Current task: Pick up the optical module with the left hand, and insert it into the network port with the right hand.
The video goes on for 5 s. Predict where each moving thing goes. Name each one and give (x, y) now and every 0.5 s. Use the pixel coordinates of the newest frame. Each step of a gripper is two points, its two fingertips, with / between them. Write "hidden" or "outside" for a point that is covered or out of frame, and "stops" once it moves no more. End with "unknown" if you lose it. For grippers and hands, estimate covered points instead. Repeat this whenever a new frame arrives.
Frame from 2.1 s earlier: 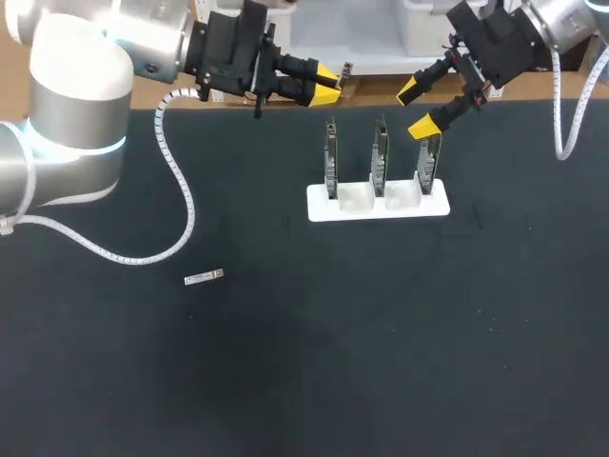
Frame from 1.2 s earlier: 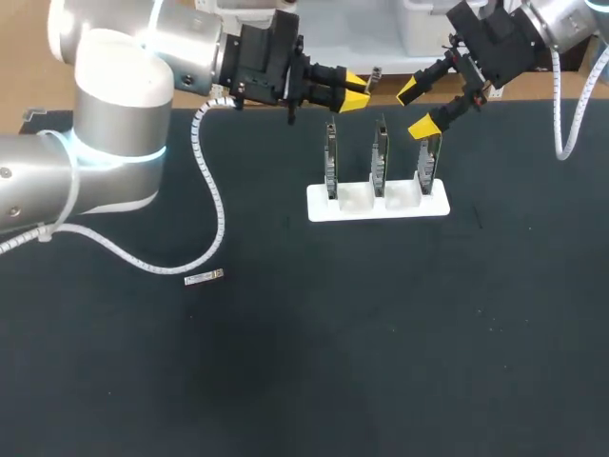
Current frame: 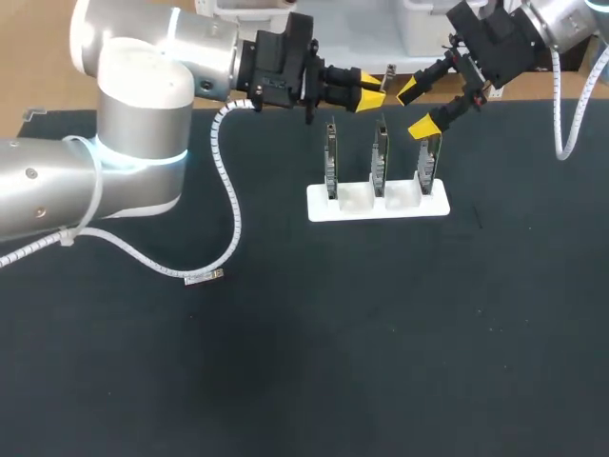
small silver optical module: (387, 83) (389, 91) (392, 89) (393, 89) (392, 93) (392, 95) stops
robot's left gripper: (381, 91)/(381, 97) (386, 99)/(386, 105) (392, 96)/(392, 102) (390, 96)/(390, 102) (390, 102)/(390, 108) (390, 104)/(390, 110) stops

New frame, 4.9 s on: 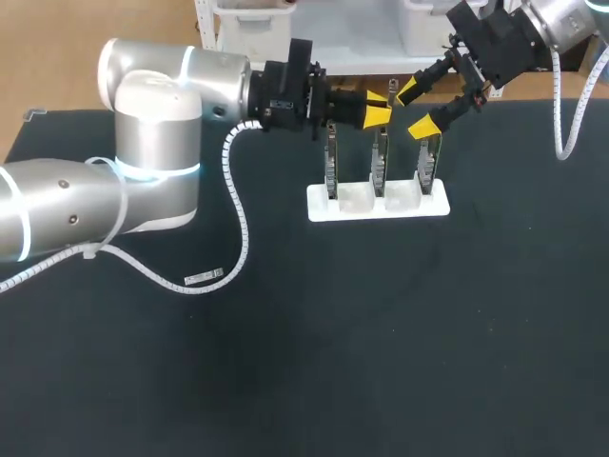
robot's left gripper: (389, 108)/(389, 113) (389, 108)/(389, 113) (389, 108)/(389, 113) (389, 108)/(389, 113) (389, 108)/(389, 113) (389, 108)/(389, 113) (389, 105)/(389, 116) (388, 93)/(388, 131) (386, 83)/(385, 122) (383, 86)/(383, 124) (381, 86)/(382, 123)
robot's right gripper: (412, 132)/(401, 101) (414, 104)/(409, 72) (405, 102)/(399, 69) (398, 103)/(391, 69) (393, 105)/(385, 71) (389, 96)/(385, 79) (388, 90)/(386, 85) stops

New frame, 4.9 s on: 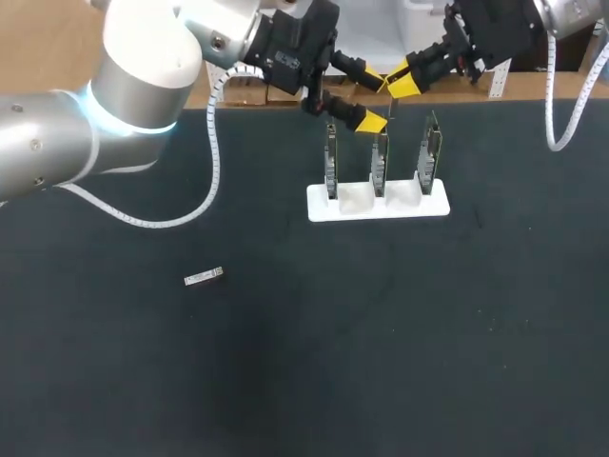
robot's left gripper: (381, 87)/(382, 124) (381, 89)/(383, 125) (380, 94)/(384, 129) (377, 98)/(383, 133) stops

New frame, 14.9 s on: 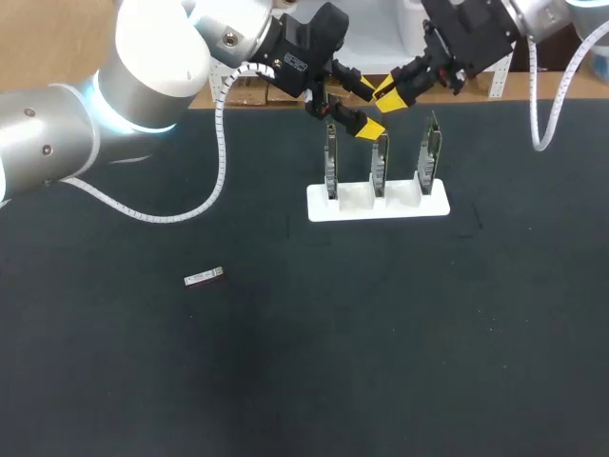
robot's right gripper: (379, 104)/(378, 99) (381, 105)/(379, 100) (380, 106)/(379, 100) (381, 106)/(379, 101) (381, 105)/(379, 99) (379, 104)/(378, 98) (381, 105)/(379, 99) (381, 108)/(379, 102) (382, 112)/(380, 107) (383, 116)/(381, 110) (384, 118)/(381, 108)

